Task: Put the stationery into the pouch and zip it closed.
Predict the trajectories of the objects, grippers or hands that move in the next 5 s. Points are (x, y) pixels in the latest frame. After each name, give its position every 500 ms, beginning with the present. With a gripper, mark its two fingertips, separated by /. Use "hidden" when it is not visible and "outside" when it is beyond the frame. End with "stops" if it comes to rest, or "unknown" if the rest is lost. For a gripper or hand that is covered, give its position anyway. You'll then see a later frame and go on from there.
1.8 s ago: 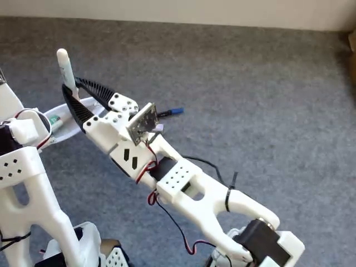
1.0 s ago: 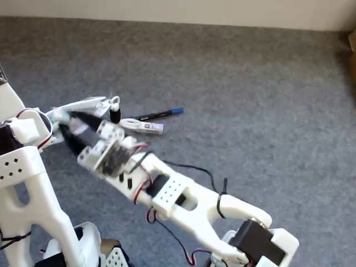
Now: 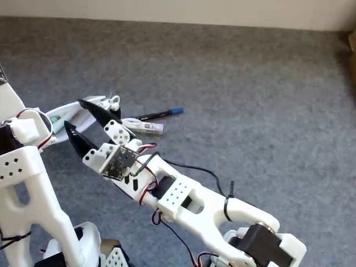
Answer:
right gripper: (65, 122)/(78, 100) (93, 99)/(112, 83) (115, 73)/(138, 61) (121, 68)/(144, 58) (141, 76)/(162, 71) (148, 82)/(169, 81) (155, 90)/(172, 98) (159, 99)/(172, 112) (162, 105)/(172, 119) (162, 108)/(170, 120) (163, 107)/(169, 117)

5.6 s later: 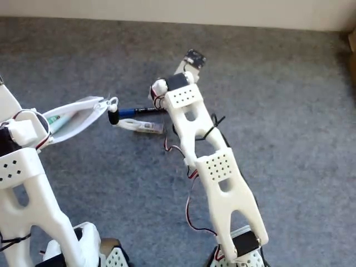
black marker with blue caps: (147, 111) (154, 126) (159, 137) (169, 144) (169, 138) (169, 139) (169, 143) (170, 147) (168, 147) (161, 143) (150, 133)
lilac rectangular eraser: (149, 128) (154, 135) (162, 147) (175, 152) stops
right gripper: (164, 106)/(167, 113) (166, 111)/(172, 117) (168, 118)/(175, 123) (170, 127)/(177, 129) (170, 119)/(177, 121) (170, 116)/(177, 118) (170, 117)/(177, 118) (170, 117)/(177, 118) (168, 116)/(176, 117) (161, 113)/(170, 113) (152, 108)/(162, 106)

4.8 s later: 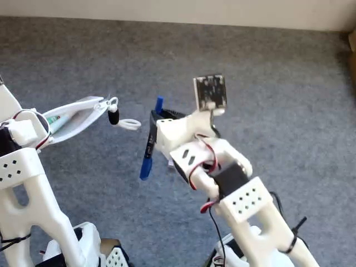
black marker with blue caps: (152, 138) (147, 125) (146, 113) (137, 108) (114, 111) (89, 107) (81, 107) (72, 113) (73, 112) (71, 116) (70, 120)
right gripper: (152, 111)/(162, 110) (152, 103)/(162, 100) (155, 96)/(168, 95) (149, 95)/(164, 93) (123, 100)/(139, 95) (87, 100)/(100, 92) (76, 100)/(87, 92) (67, 111)/(75, 102) (68, 110)/(75, 100) (65, 116)/(73, 102) (61, 122)/(71, 105)

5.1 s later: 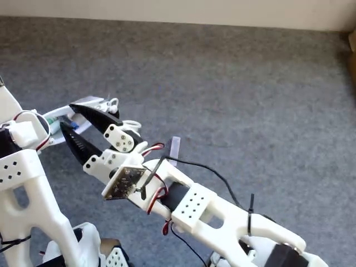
right gripper: (61, 123)/(70, 105) (87, 121)/(99, 106) (113, 119)/(128, 107) (134, 123)/(152, 112) (148, 133)/(167, 125) (162, 143)/(181, 137) (165, 146)/(184, 143) (167, 146)/(185, 145) (168, 147)/(183, 147) (169, 147)/(180, 147) (168, 142)/(180, 140)

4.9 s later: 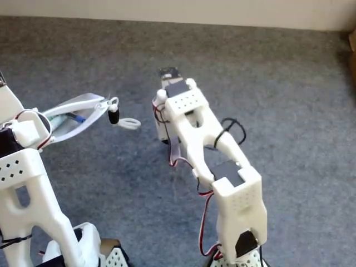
black marker with blue caps: (73, 117) (73, 117) (74, 116) (75, 116) (76, 116) (77, 115) (78, 114) (79, 113) (79, 113) stops
lilac rectangular eraser: (175, 149) (178, 142) (181, 140) (183, 142) (182, 143) hidden (158, 139) (155, 131) (154, 127) (139, 112) (113, 106)
right gripper: (167, 143)/(179, 141) (170, 139)/(181, 135) (173, 135)/(185, 131) (175, 137)/(187, 133) (173, 140)/(185, 136) (161, 143)/(173, 138) (150, 140)/(163, 134) (146, 131)/(160, 124) (144, 127)/(159, 119) (128, 112)/(144, 105) (100, 106)/(116, 95)

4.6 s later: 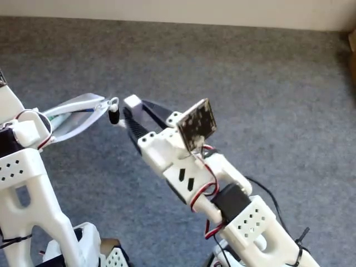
lilac rectangular eraser: (136, 109) (107, 105) (97, 108) (87, 110) (77, 112) (77, 116) (78, 118) (73, 111) (62, 117) stops
right gripper: (125, 109)/(141, 101) (93, 106)/(110, 93) (85, 108)/(100, 96) (76, 110)/(91, 99) (67, 112)/(81, 102) (65, 116)/(77, 105) (67, 117)/(77, 106) (69, 116)/(83, 97) (71, 117)/(76, 113) stops

